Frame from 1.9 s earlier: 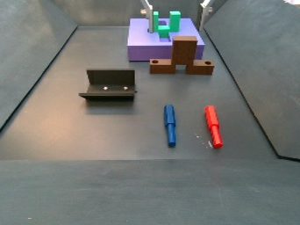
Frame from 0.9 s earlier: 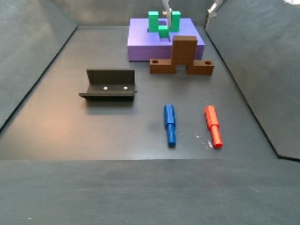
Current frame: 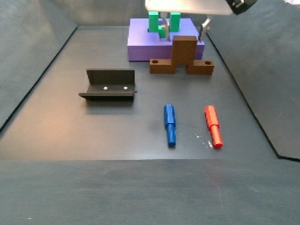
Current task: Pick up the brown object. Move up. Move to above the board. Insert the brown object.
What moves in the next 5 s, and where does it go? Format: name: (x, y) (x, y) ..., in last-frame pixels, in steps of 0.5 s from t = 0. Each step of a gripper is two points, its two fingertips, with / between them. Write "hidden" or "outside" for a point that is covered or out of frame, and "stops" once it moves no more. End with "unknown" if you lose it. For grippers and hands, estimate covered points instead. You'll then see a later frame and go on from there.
brown T-shaped block: (183, 57) (183, 57) (182, 57) (183, 57) (184, 57) (184, 57) (187, 45) (199, 9) hidden hidden hidden
gripper: (167, 39)/(197, 40) (166, 48)/(196, 50) (166, 49)/(196, 51) (176, 49)/(189, 50) (177, 49)/(190, 50) (177, 50)/(190, 51) (179, 34)/(193, 35) outside outside outside outside

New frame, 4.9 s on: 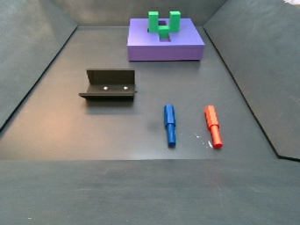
brown T-shaped block: hidden hidden hidden hidden (173, 2) (168, 5) (166, 10) (165, 16) (165, 21) stops
gripper: outside outside outside outside outside outside outside outside/(165, 2) (164, 6)/(164, 10) (164, 7)/(164, 11) (164, 9)/(165, 13)

